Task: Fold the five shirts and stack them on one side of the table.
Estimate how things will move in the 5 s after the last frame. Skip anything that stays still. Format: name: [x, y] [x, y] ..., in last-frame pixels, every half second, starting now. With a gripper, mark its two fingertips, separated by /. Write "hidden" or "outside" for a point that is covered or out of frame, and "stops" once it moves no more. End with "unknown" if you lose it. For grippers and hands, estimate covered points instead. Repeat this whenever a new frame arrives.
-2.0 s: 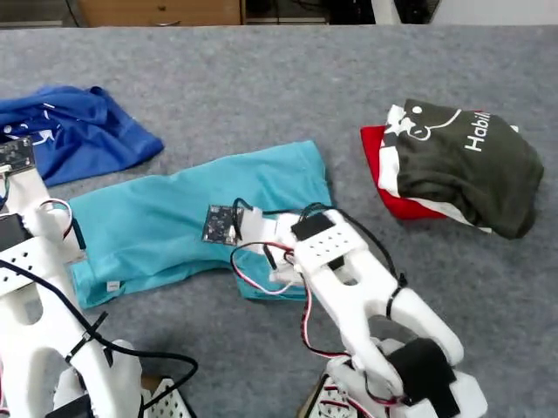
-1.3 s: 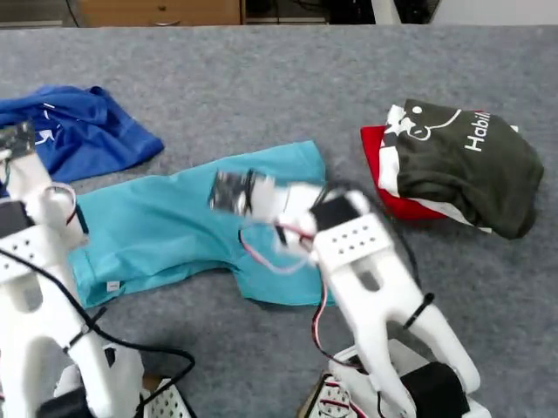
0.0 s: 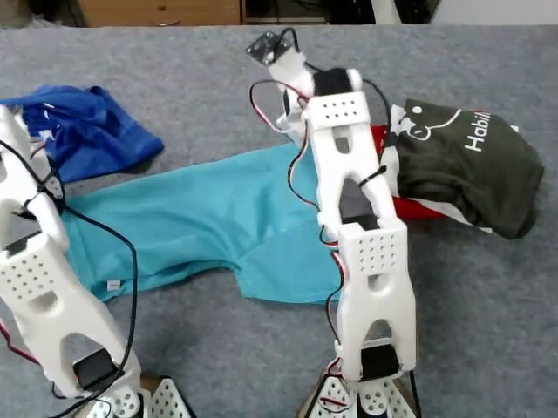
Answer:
turquoise shirt: [208, 226] [213, 226] [217, 226] [214, 226] [212, 226] [212, 226] [212, 226] [212, 226] [209, 226] [201, 223] [190, 222]
left gripper: [58, 207]/[64, 206] [87, 259]/[93, 258] [106, 298]/[113, 296] [85, 280]/[92, 279] [71, 257]/[78, 255] [69, 252]/[76, 250] [70, 263]/[77, 261] [71, 268]/[78, 266] [71, 270]/[78, 268] [64, 261]/[71, 259] [54, 247]/[61, 244]
right gripper: [301, 146]/[309, 139] [303, 158]/[311, 152] [305, 167]/[312, 162] [303, 163]/[310, 158] [303, 165]/[313, 157] [305, 235]/[314, 219] [303, 299]/[308, 281] [297, 294]/[300, 283] [294, 272]/[296, 265] [282, 237]/[284, 230] [262, 203]/[264, 196]

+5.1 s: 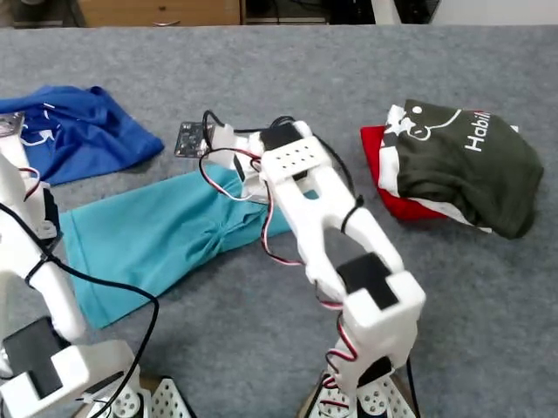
turquoise shirt: [187, 222] [187, 222] [187, 222] [187, 222] [187, 222] [187, 222] [187, 222] [187, 222] [187, 222] [167, 223] [147, 224]
left gripper: [51, 244]/[58, 241] [51, 244]/[58, 241] [51, 244]/[58, 241] [51, 244]/[58, 241] [49, 242]/[66, 219] [53, 248]/[78, 226] [58, 267]/[81, 250] [75, 279]/[95, 264] [77, 278]/[98, 263] [50, 266]/[66, 255] [23, 254]/[34, 247]
right gripper: [258, 196]/[260, 189] [262, 228]/[265, 214] [242, 213]/[249, 201] [242, 206]/[247, 195] [284, 180]/[292, 168] [313, 195]/[328, 183] [314, 199]/[330, 188] [315, 199]/[330, 188] [319, 197]/[335, 185] [321, 195]/[337, 183] [323, 192]/[339, 181]

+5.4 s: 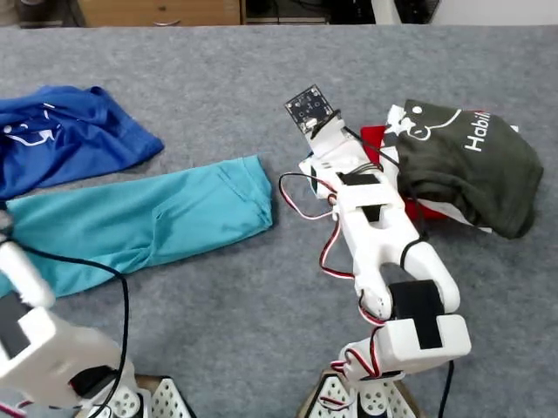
turquoise shirt: [131, 225] [183, 214] [203, 210] [205, 208] [205, 207] [207, 208] [222, 196] [225, 193] [223, 194] [216, 198] [216, 198]
left gripper: [2, 244]/[8, 241] [162, 199]/[168, 199] [236, 175]/[243, 175] [252, 169]/[266, 168] [157, 169]/[175, 164] [126, 212]/[142, 206] [135, 219]/[151, 214] [143, 214]/[159, 209] [174, 205]/[189, 200] [143, 233]/[154, 230] [127, 222]/[135, 219]
right gripper: [324, 191]/[340, 179] [324, 191]/[340, 179] [324, 191]/[340, 179] [326, 191]/[342, 179] [303, 186]/[318, 174] [229, 183]/[240, 172] [255, 165]/[262, 159] [269, 143]/[277, 136] [298, 128]/[311, 118] [306, 137]/[319, 128] [301, 189]/[315, 179]

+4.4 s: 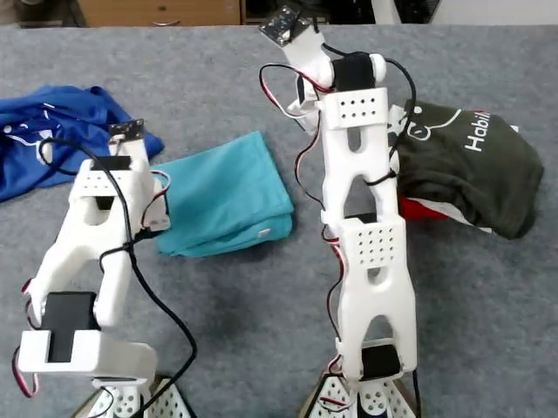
turquoise shirt: [216, 198] [216, 198] [216, 198] [216, 198] [216, 199] [263, 169] [417, 115] [459, 149] [459, 161] stops
left gripper: [146, 235]/[158, 233] [130, 224]/[139, 221] [118, 227]/[125, 225] [107, 240]/[115, 238] [101, 247]/[108, 246] [101, 247]/[108, 246] [101, 247]/[108, 246] [100, 245]/[107, 243] [93, 230]/[101, 229] [17, 182]/[34, 165] [27, 182]/[45, 167]
right gripper: [307, 127]/[320, 118] [302, 179]/[316, 169] [282, 201]/[297, 193] [252, 203]/[270, 198] [238, 204]/[250, 202] [284, 155]/[292, 154] [425, 122]/[432, 123] [498, 145]/[506, 146] [495, 148]/[511, 149] [476, 141]/[492, 143] [473, 139]/[488, 142]

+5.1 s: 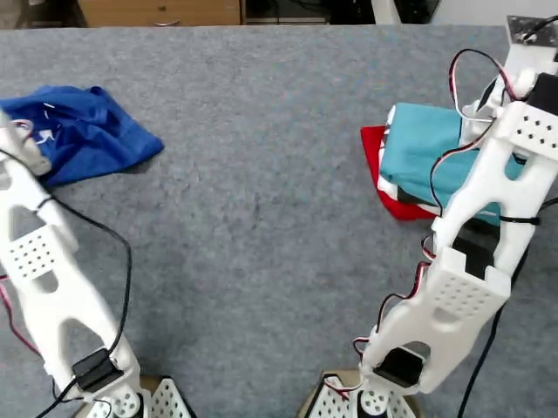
royal blue printed shirt: [59, 139] [59, 139] [59, 139] [59, 140] [59, 140] [60, 141] [66, 151] [115, 193] [161, 227] [166, 237] [169, 235]
left gripper: [33, 185]/[51, 171] [60, 179]/[77, 170] [42, 159]/[59, 144] [51, 169]/[68, 156] [61, 179]/[77, 169] [94, 170]/[114, 158] [121, 179]/[128, 176] [187, 241]/[195, 240] [191, 288]/[206, 279] [98, 292]/[127, 262] [79, 305]/[105, 273]
right gripper: [473, 139]/[488, 142] [473, 139]/[488, 142] [473, 139]/[488, 142] [466, 141]/[482, 143] [459, 142]/[475, 144] [459, 142]/[475, 144] [459, 142]/[475, 144] [449, 140]/[465, 141] [362, 150]/[378, 149] [185, 185]/[201, 176] [196, 196]/[206, 190]

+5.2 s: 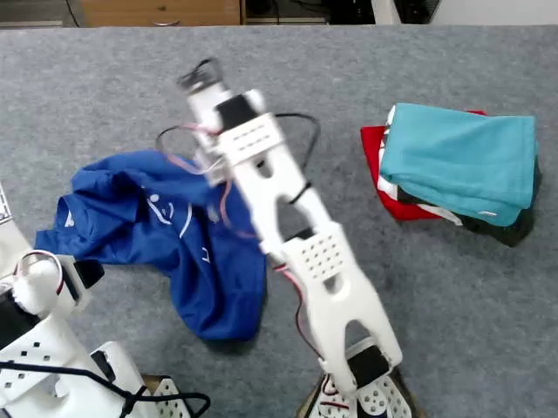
royal blue printed shirt: [172, 233] [203, 221] [221, 214] [220, 216] [220, 216] [220, 216] [221, 209] [224, 198] [231, 186] [242, 175] [253, 163]
left gripper: [77, 305]/[103, 271] [111, 279]/[140, 256] [119, 243]/[148, 229] [101, 195]/[120, 189] [66, 168]/[81, 161] outside outside [96, 254]/[113, 247] [128, 266]/[145, 260] [181, 284]/[198, 282] [233, 303]/[252, 304]
right gripper: [217, 179]/[224, 175] [292, 152]/[299, 151] [315, 130]/[326, 128] [265, 124]/[280, 119] [241, 153]/[256, 146] [191, 206]/[202, 199] [187, 190]/[195, 184] [230, 125]/[237, 119] [264, 90]/[271, 85] [292, 76]/[299, 72] [320, 62]/[328, 59]

